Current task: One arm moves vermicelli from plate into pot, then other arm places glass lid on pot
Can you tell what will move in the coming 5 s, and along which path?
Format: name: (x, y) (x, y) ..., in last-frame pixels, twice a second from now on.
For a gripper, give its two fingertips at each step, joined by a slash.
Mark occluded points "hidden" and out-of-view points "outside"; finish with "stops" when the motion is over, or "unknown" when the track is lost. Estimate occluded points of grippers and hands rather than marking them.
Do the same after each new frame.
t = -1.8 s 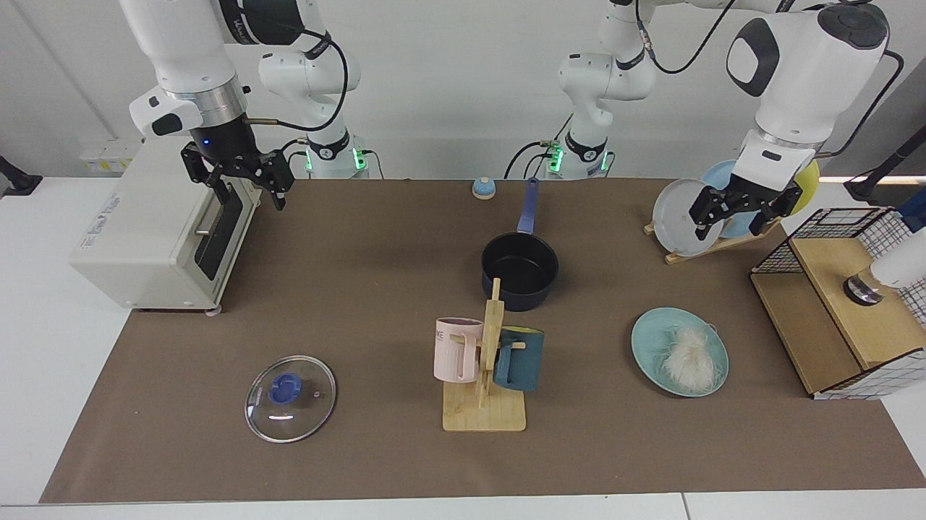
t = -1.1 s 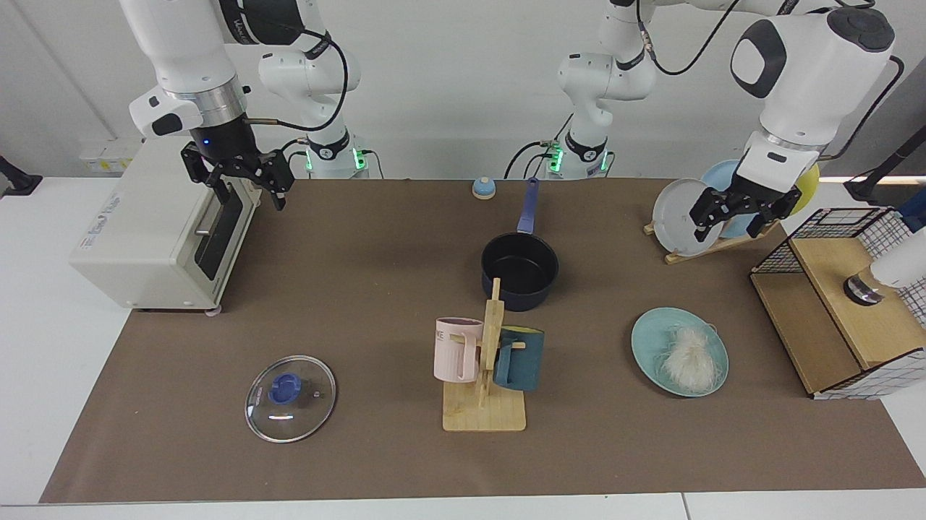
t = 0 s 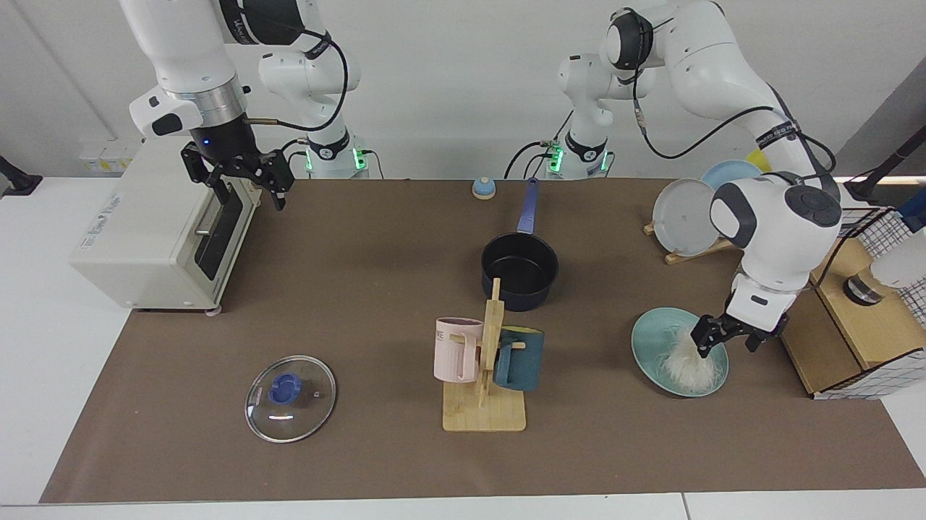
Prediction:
white vermicelli bundle: (690, 360) (692, 363) (693, 366) (698, 368) (704, 342) (658, 303) (565, 286) (535, 281) (527, 278) (520, 276) (518, 274)
robot's left gripper: (704, 353)/(748, 347) (683, 363)/(725, 358) (668, 365)/(710, 363) (675, 375)/(699, 374) (690, 348)/(711, 348) (648, 298)/(668, 297) (544, 285)/(563, 282) (516, 280)/(534, 278) (513, 281)/(529, 279) (517, 278)/(554, 273) (626, 279)/(671, 276)
robot's right gripper: (229, 202)/(281, 207) (229, 202)/(281, 207) (229, 202)/(281, 207) (229, 202)/(281, 207) (222, 201)/(273, 207) (218, 203)/(270, 210) (227, 315)/(277, 323) (248, 384)/(296, 389) (256, 392)/(302, 397) (264, 391)/(307, 395) (269, 391)/(299, 393)

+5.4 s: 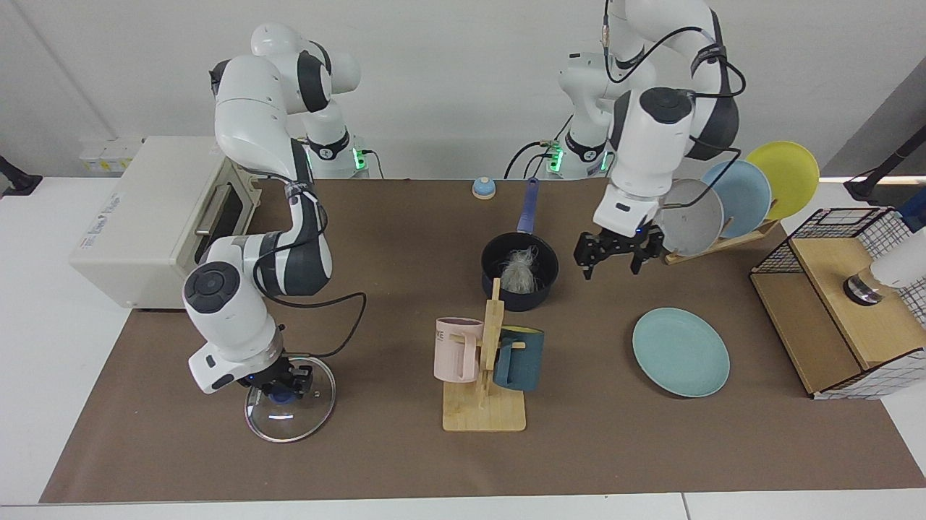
glass lid with blue knob: (291, 399) (318, 310) (474, 245) (517, 254) (526, 262) (524, 264) (521, 264) (519, 264) (518, 264) (521, 263) (513, 266)
robot's left gripper: (694, 269)/(741, 267) (713, 219)/(762, 216) (709, 205)/(758, 202) stops
robot's right gripper: (282, 338)/(314, 341) (376, 240)/(406, 244) (476, 231)/(504, 234) (517, 251)/(543, 254) (516, 252)/(542, 255) (513, 254)/(538, 257) (512, 254)/(538, 257) (509, 254)/(534, 257) stops

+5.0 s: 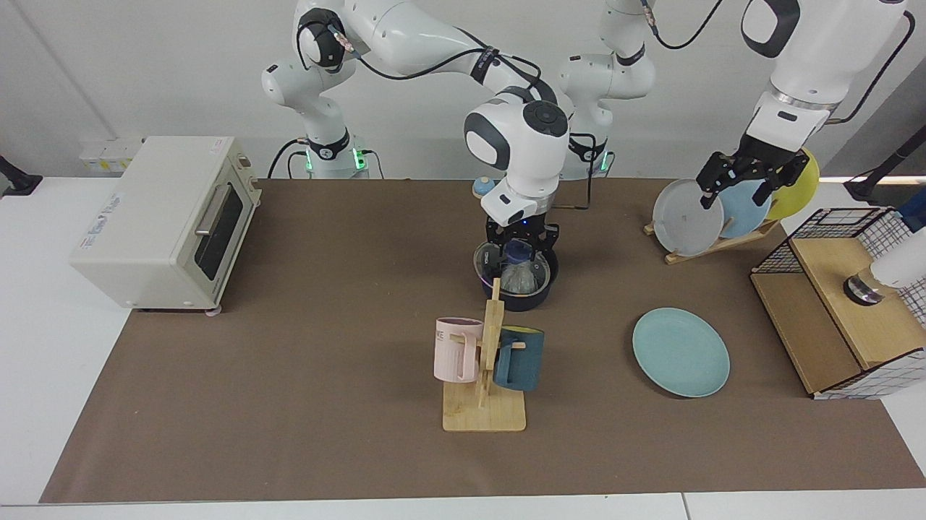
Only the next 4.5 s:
robot's right gripper: (504, 252)/(532, 256) (492, 259)/(528, 265) (499, 281)/(511, 283) (501, 281)/(501, 281) (498, 279)/(499, 279) (497, 276)/(497, 276) (497, 275)/(497, 275) (495, 274)/(496, 274) (494, 273)/(496, 274) (467, 268)/(496, 275)

